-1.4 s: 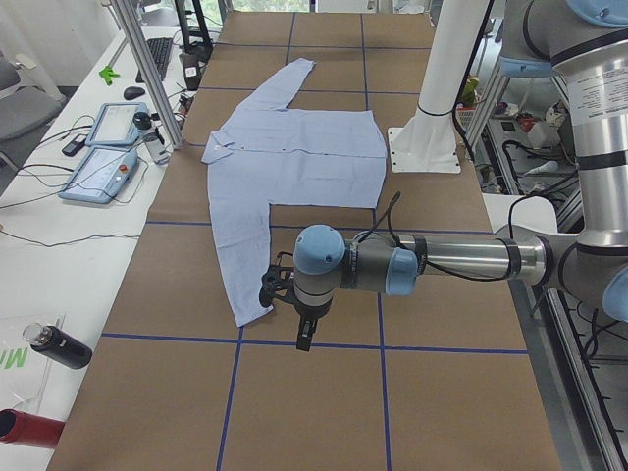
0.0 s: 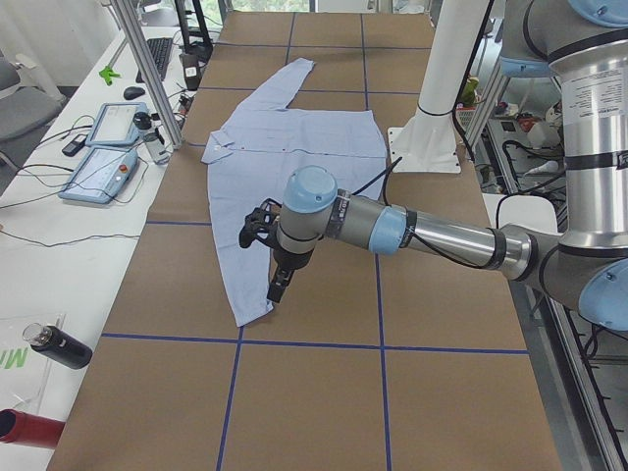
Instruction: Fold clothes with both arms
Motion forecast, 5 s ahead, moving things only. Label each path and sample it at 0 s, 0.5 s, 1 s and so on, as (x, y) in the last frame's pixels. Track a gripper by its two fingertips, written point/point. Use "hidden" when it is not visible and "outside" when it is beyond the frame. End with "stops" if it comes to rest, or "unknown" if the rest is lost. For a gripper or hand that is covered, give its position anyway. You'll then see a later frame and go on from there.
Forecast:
robot's left gripper: (275, 298)/(290, 267) (256, 291)/(272, 261) (254, 290)/(271, 260) (256, 290)/(272, 260) stops
robot's right gripper: (311, 1)/outside (308, 3)/outside (305, 21)/(304, 14) (306, 40)/(306, 33) (309, 55)/(308, 47) (314, 62)/(312, 54) (315, 65)/(312, 58) stops

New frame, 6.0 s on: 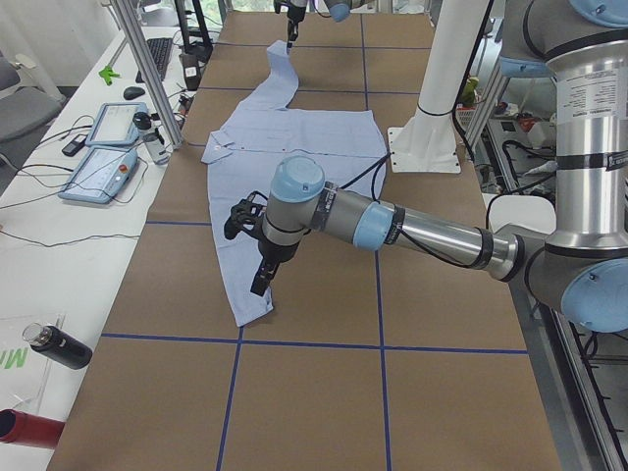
robot's right gripper: (292, 49)/(292, 49) (275, 56)/(275, 56) (270, 74)/(270, 74) (267, 107)/(267, 107) (267, 134)/(267, 133) (263, 144)/(267, 133) (261, 141)/(266, 126) (264, 146)/(268, 136) (271, 153)/(274, 148) (269, 156)/(272, 152) (266, 158)/(269, 153)

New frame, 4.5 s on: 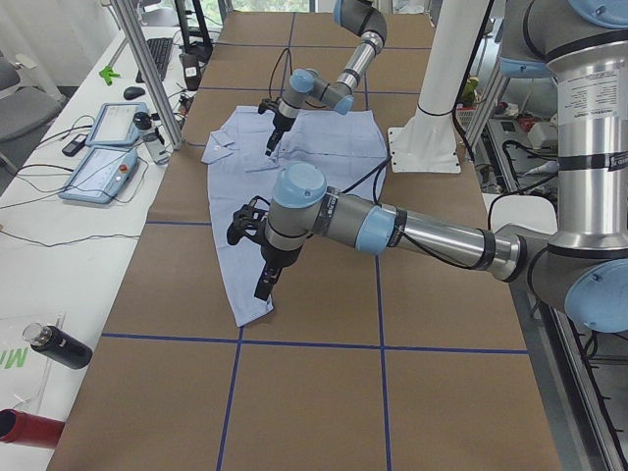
robot's left gripper: (263, 296)/(278, 266) (263, 296)/(278, 265) (263, 296)/(278, 265) (263, 297)/(278, 266) (263, 298)/(279, 267) (263, 297)/(279, 266) (264, 298)/(279, 267) (254, 286)/(272, 257) (232, 290)/(251, 261) (227, 312)/(239, 280) (236, 314)/(243, 283)
robot's right gripper: (269, 156)/(272, 152) (266, 158)/(269, 153) (268, 161)/(271, 156) (268, 159)/(268, 159) (267, 159)/(267, 159) (263, 161)/(267, 156) (260, 160)/(267, 148) (250, 132)/(257, 118) (263, 83)/(264, 70) (284, 46)/(282, 35) (298, 26)/(294, 16)

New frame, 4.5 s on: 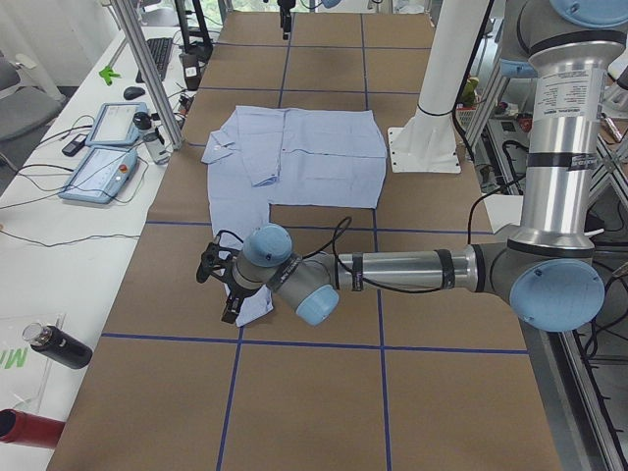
light blue shirt: (277, 178) (277, 178) (277, 178) (277, 178) (277, 178) (277, 178) (277, 177) (278, 176) (280, 174) (281, 172) (286, 166)
robot's left gripper: (227, 312)/(239, 280) (235, 314)/(243, 283) (243, 310)/(246, 281) (251, 315)/(253, 291) (258, 316)/(260, 293) (261, 317)/(263, 294) (262, 315)/(264, 296) (263, 304)/(263, 303) (256, 285)/(256, 284) (244, 236)/(244, 235) (255, 173)/(255, 172)
robot's right gripper: (283, 47)/(281, 35) (298, 26)/(294, 16) stops

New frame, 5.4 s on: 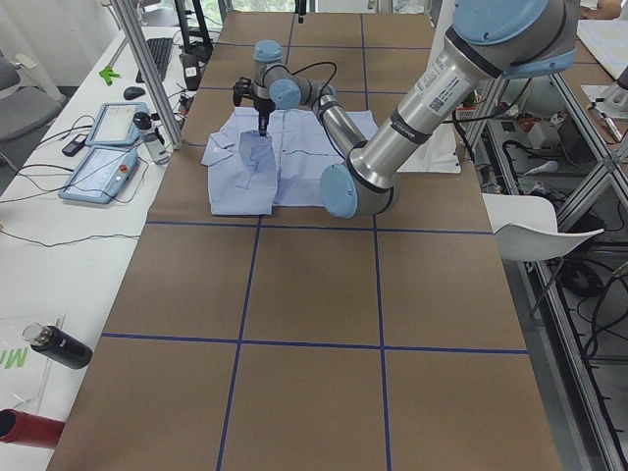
robot's left gripper: (264, 137)/(264, 137) (264, 120)/(264, 119) (272, 114)/(272, 113) (275, 108)/(274, 99) (278, 106)/(275, 89) (293, 128)/(293, 109) (312, 148)/(313, 127) (341, 171)/(342, 151) (360, 191)/(359, 171) (360, 205)/(359, 185) (362, 206)/(361, 190)
robot's right gripper: (302, 24)/(298, 16) (301, 24)/(298, 16) (301, 24)/(298, 16) (301, 24)/(298, 16) (299, 27)/(297, 19) (302, 51)/(303, 43) (324, 76)/(327, 68) (346, 83)/(349, 75) (353, 88)/(355, 79) stops

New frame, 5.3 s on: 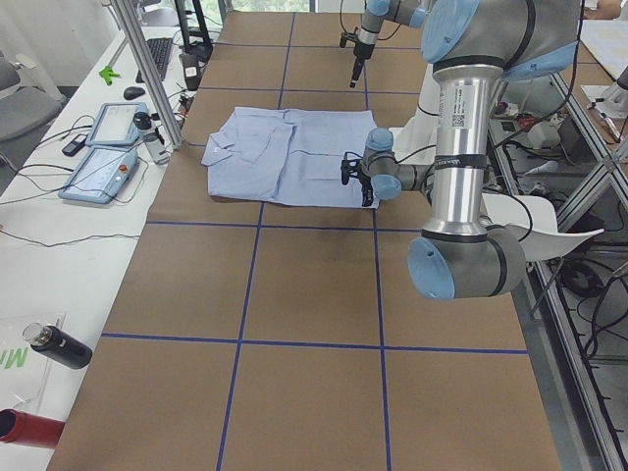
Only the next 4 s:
robot's left gripper: (364, 206)/(364, 192) (368, 209)/(368, 196) (372, 209)/(372, 196) (373, 207)/(372, 198) (372, 202)/(372, 202) (373, 198)/(373, 198) stops
robot's right gripper: (353, 88)/(355, 79) (353, 88)/(355, 79) (353, 88)/(355, 79) (353, 89)/(355, 80) (355, 90)/(357, 81) (360, 93)/(363, 84) (366, 98)/(368, 91) (366, 103)/(369, 97) (366, 111)/(368, 105)

